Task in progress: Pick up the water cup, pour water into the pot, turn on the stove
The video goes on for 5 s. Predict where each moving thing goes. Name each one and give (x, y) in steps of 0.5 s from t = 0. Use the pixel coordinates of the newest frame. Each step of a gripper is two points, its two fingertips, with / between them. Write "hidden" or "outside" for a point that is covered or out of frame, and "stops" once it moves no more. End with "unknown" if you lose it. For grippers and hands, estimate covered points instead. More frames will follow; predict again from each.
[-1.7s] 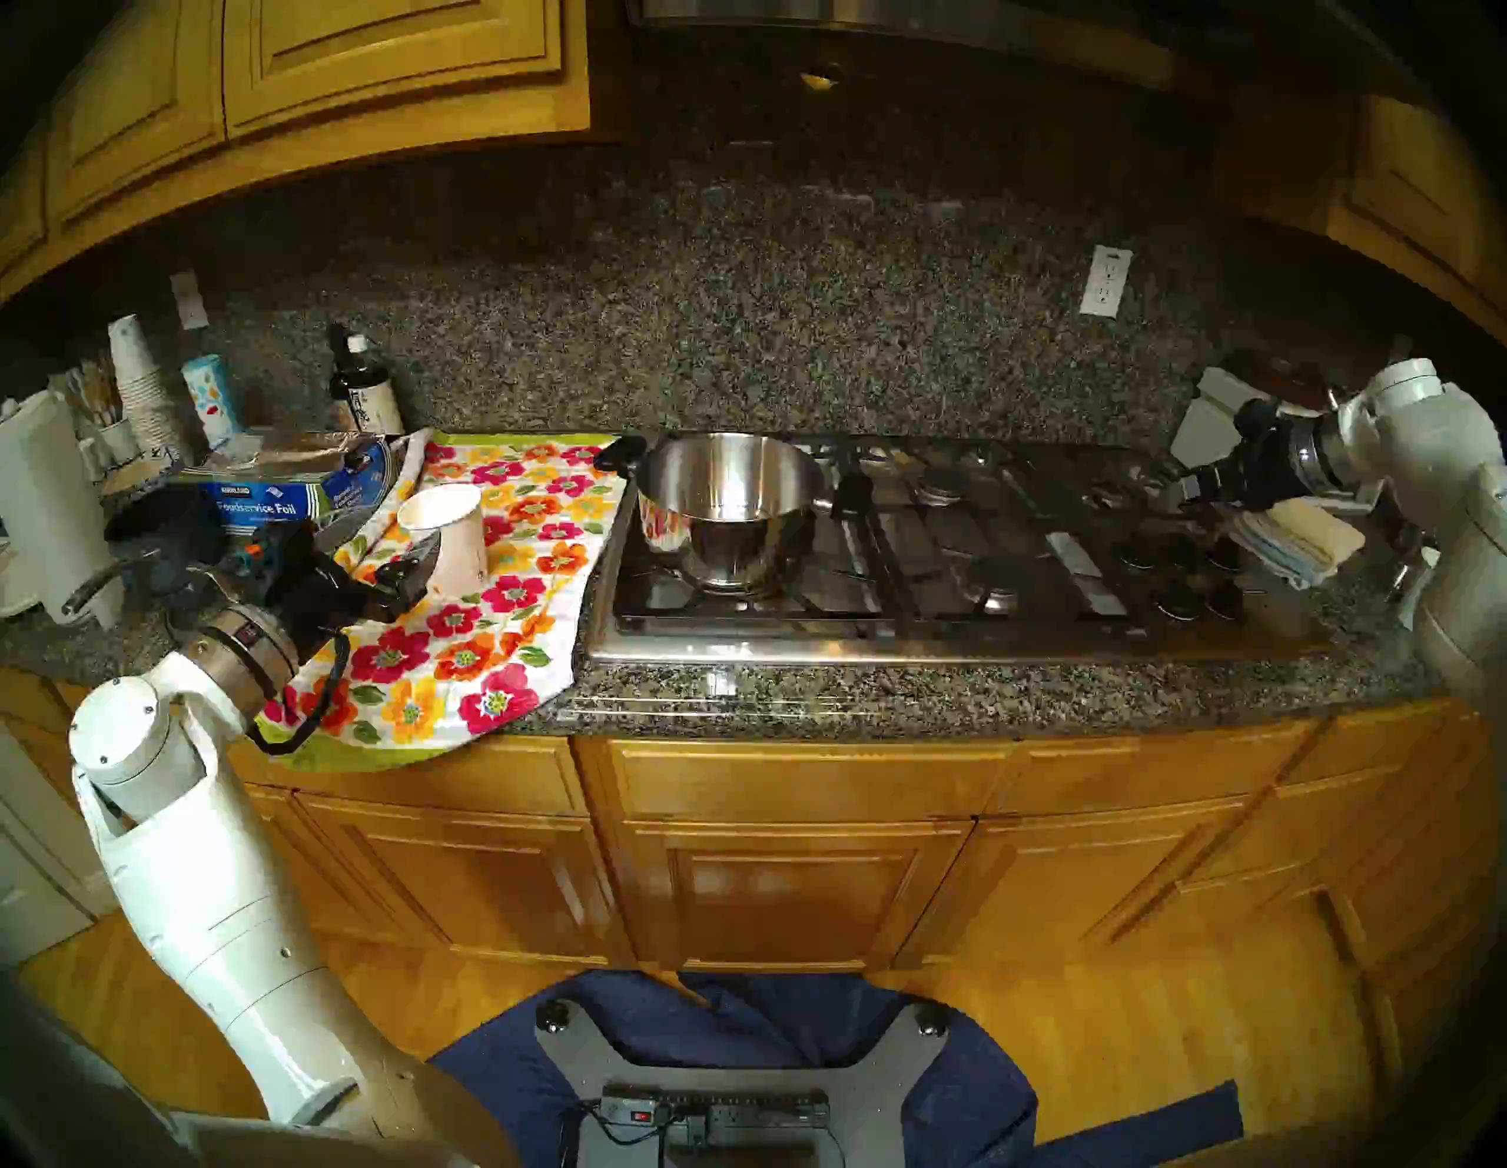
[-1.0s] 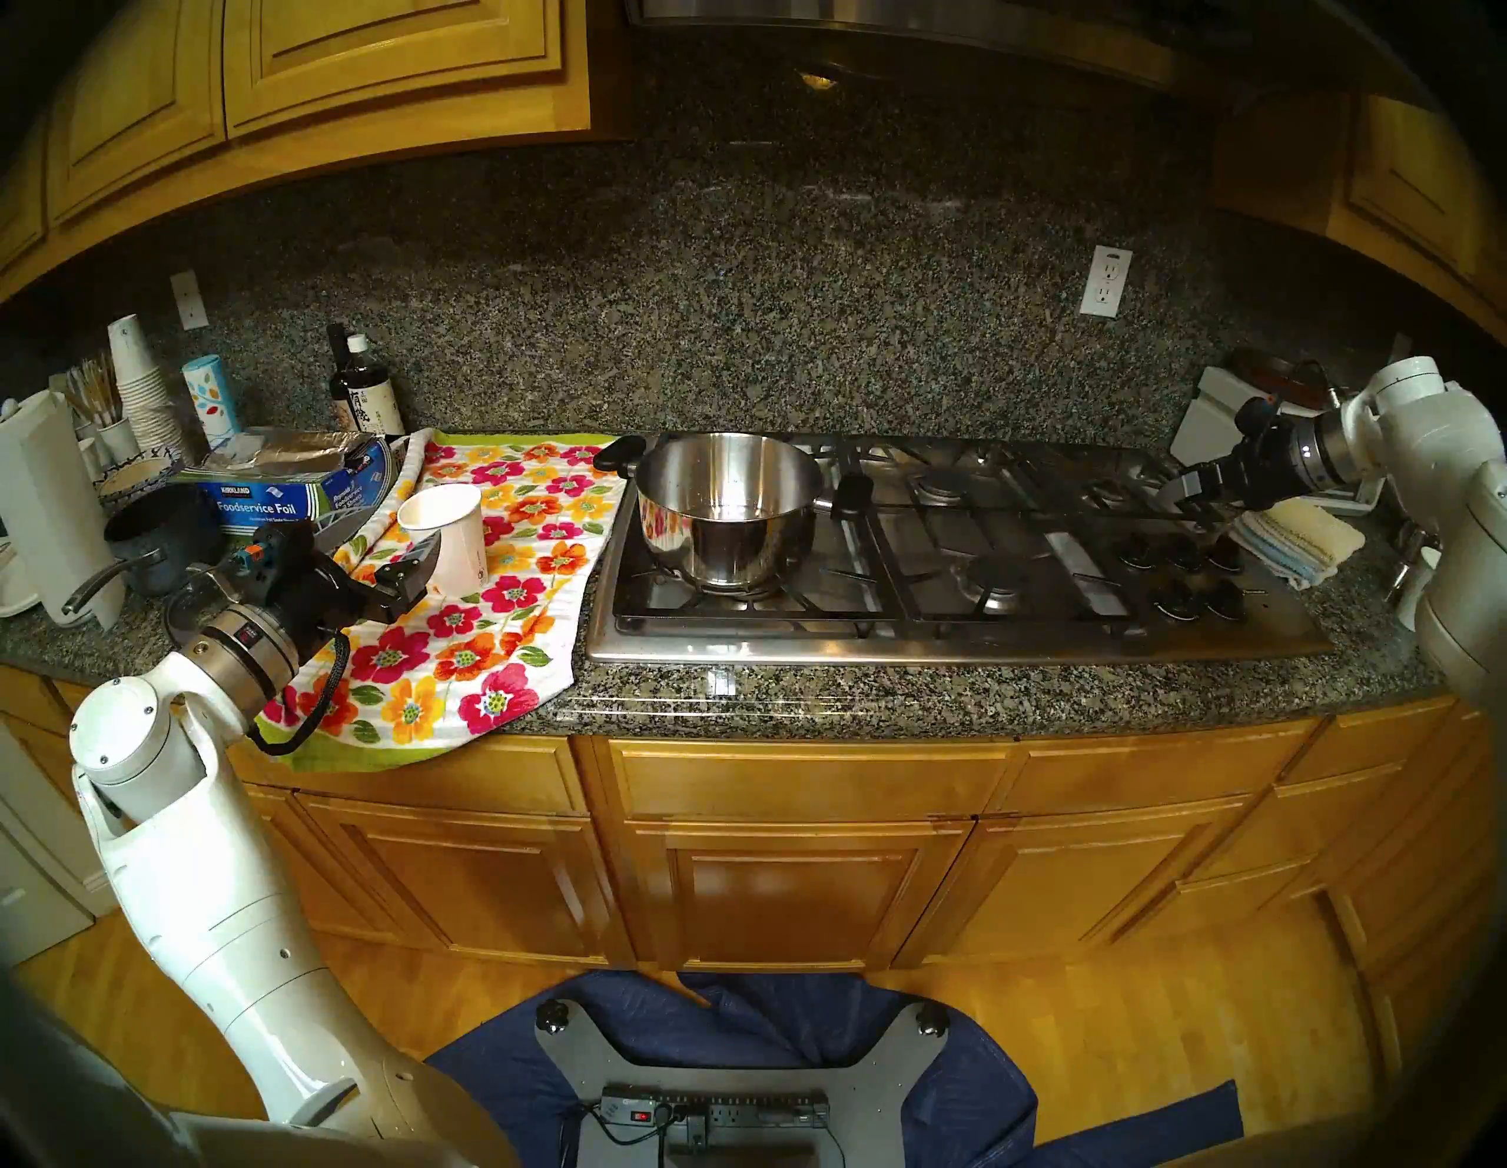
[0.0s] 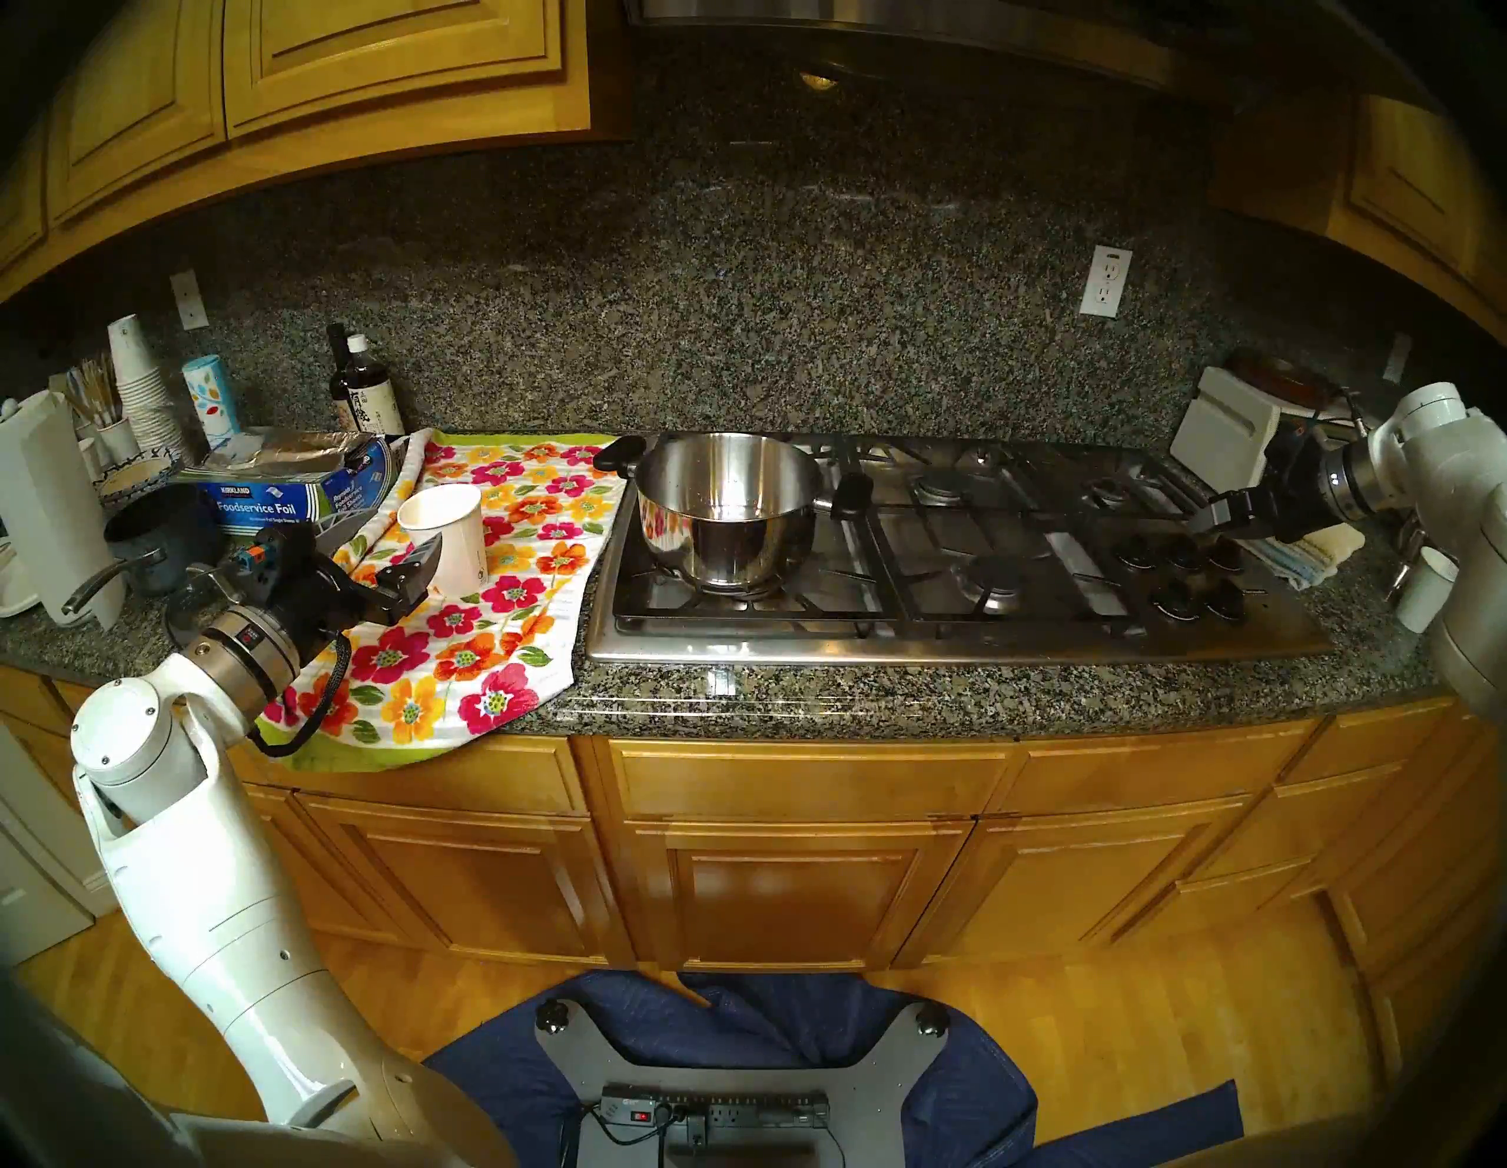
robot's right gripper: (1259, 530)/(1221, 524) (1259, 538)/(1222, 531) (1247, 538)/(1211, 533) (1244, 542)/(1209, 537) (1240, 548)/(1203, 543) (1234, 553)/(1198, 548) (1229, 559)/(1193, 555) (1213, 575)/(1177, 573) (1236, 589)/(1200, 587) (1222, 595)/(1221, 595) (1189, 613)/(1189, 613)

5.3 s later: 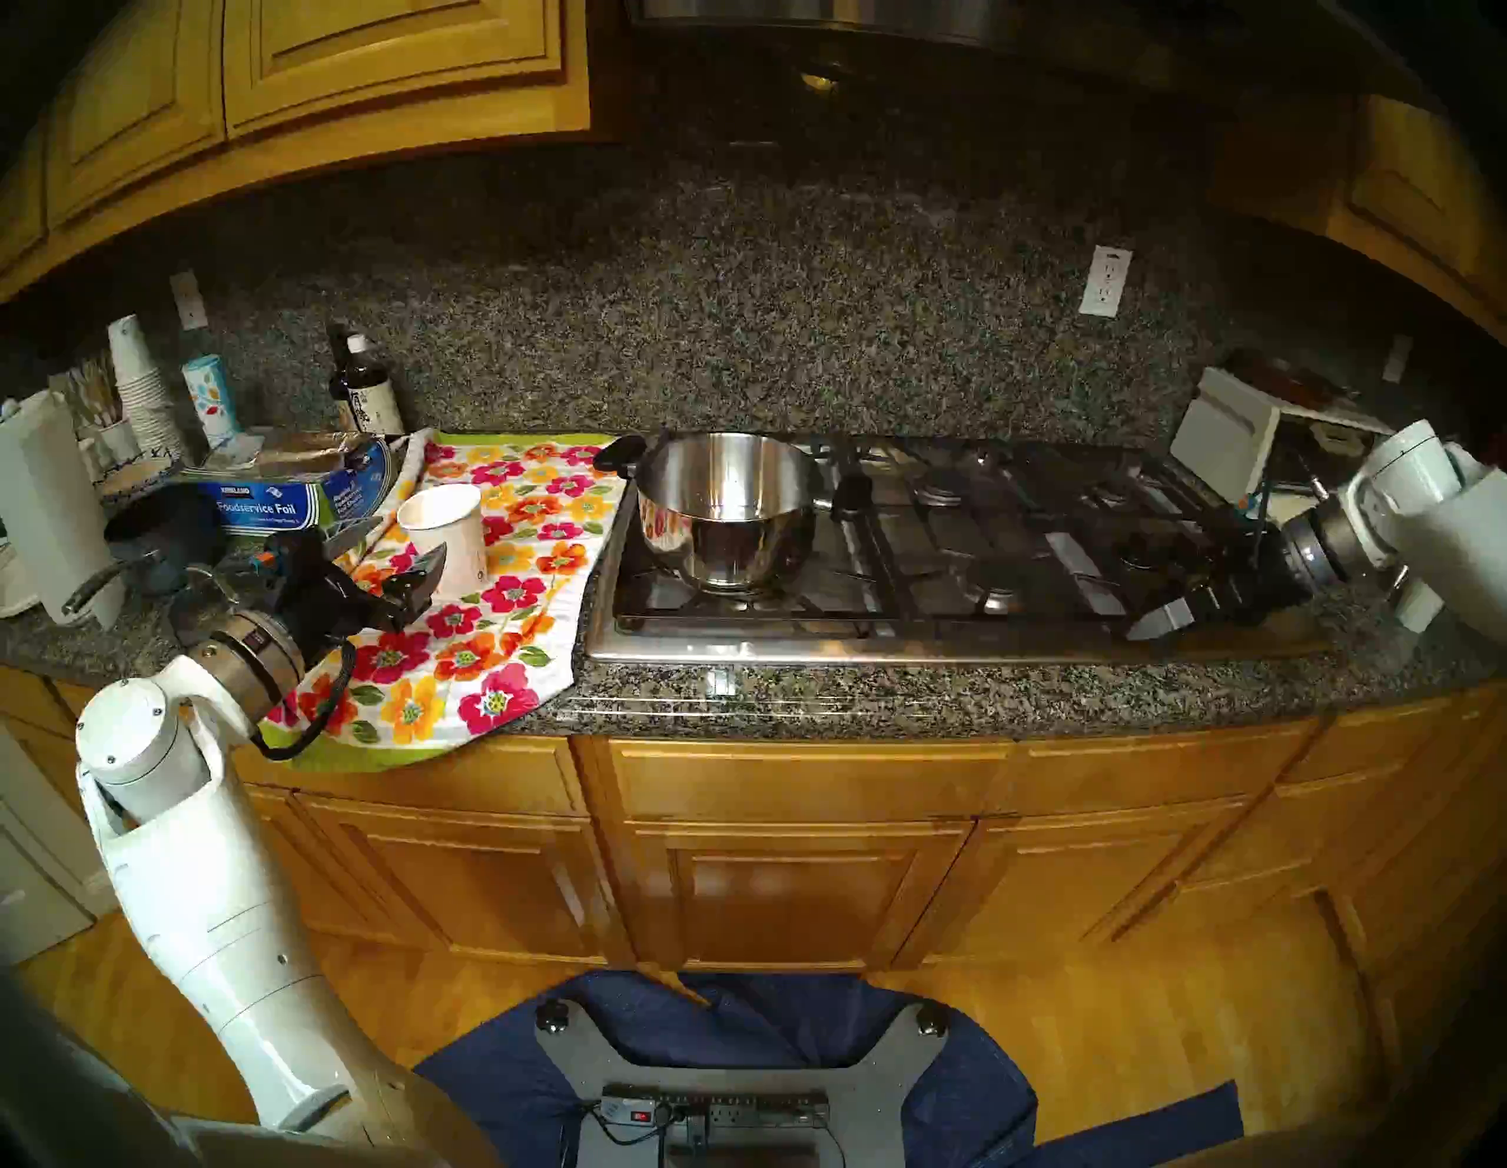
robot's right gripper: (1193, 618)/(1169, 623) (1206, 603)/(1176, 614) (1231, 594)/(1193, 612) (1246, 573)/(1201, 597) (1240, 559)/(1191, 584) (1235, 552)/(1181, 574) (1239, 549)/(1180, 567) (1243, 554)/(1181, 567) (1243, 561)/(1180, 570) (1238, 566)/(1174, 571) (1241, 573)/(1178, 575)

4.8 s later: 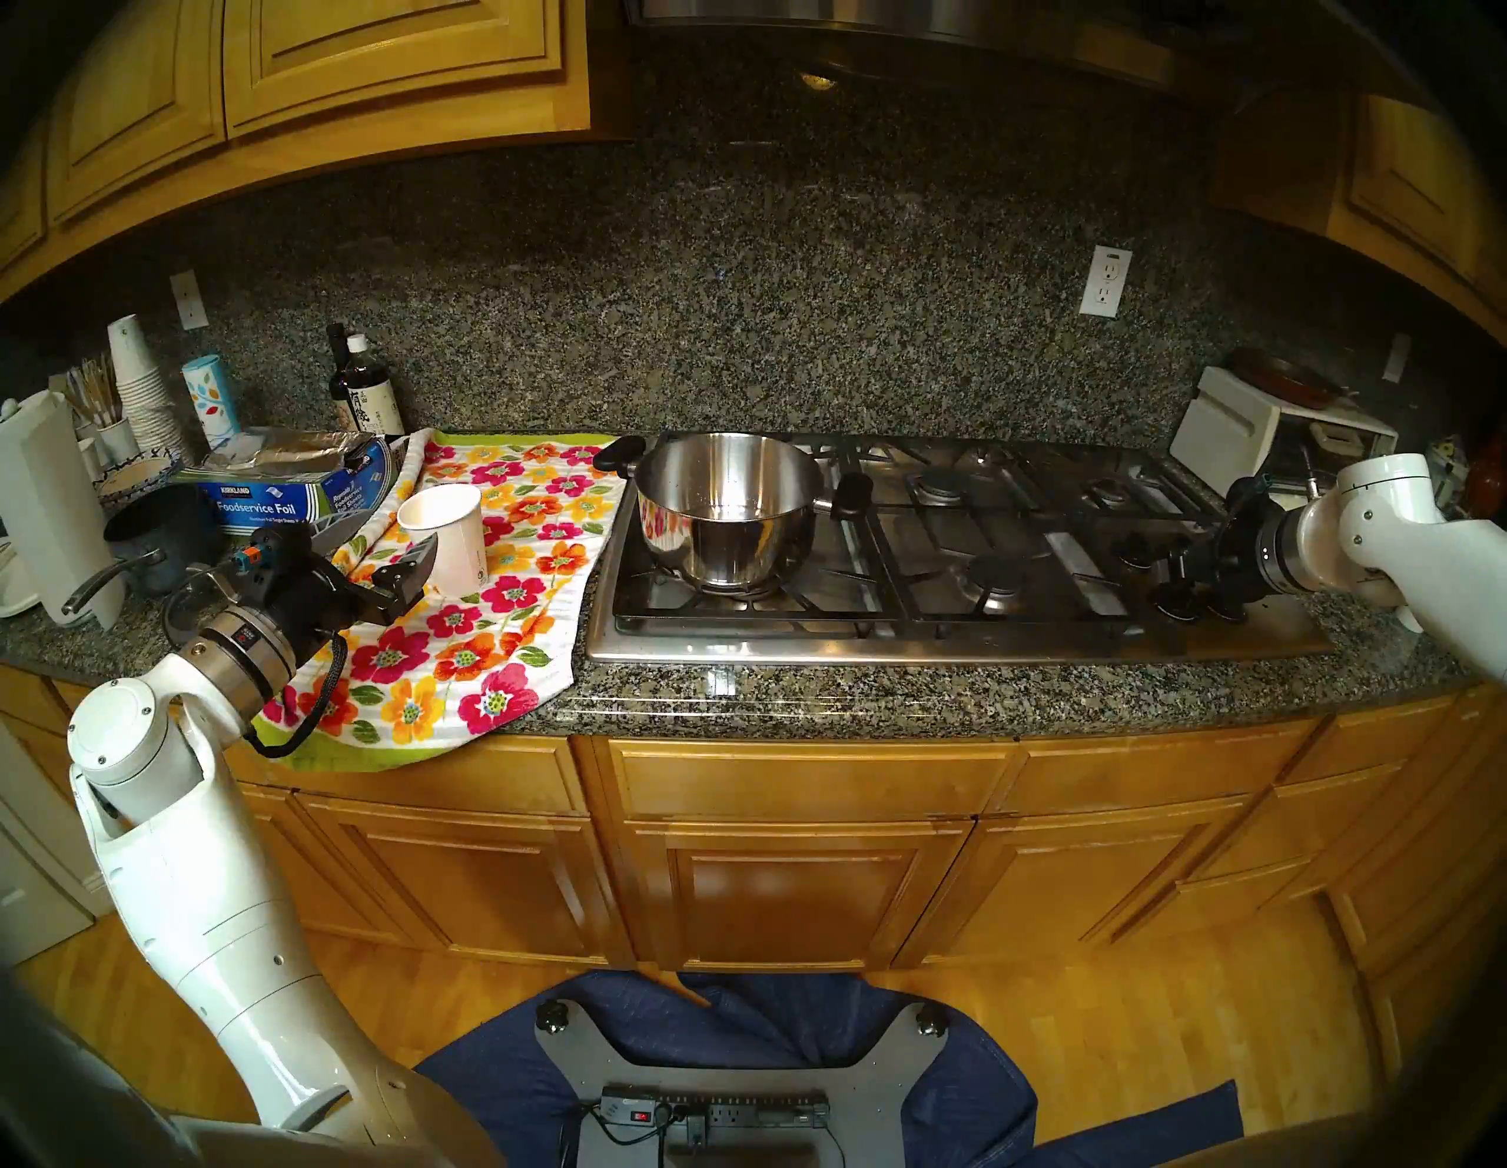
robot's right gripper: (1240, 570)/(1177, 573) (1242, 573)/(1179, 575) (1236, 577)/(1173, 578) (1231, 580)/(1175, 580) (1203, 585)/(1202, 585) (1232, 585)/(1171, 586) (1233, 587)/(1172, 588) (1212, 591)/(1186, 591) stops

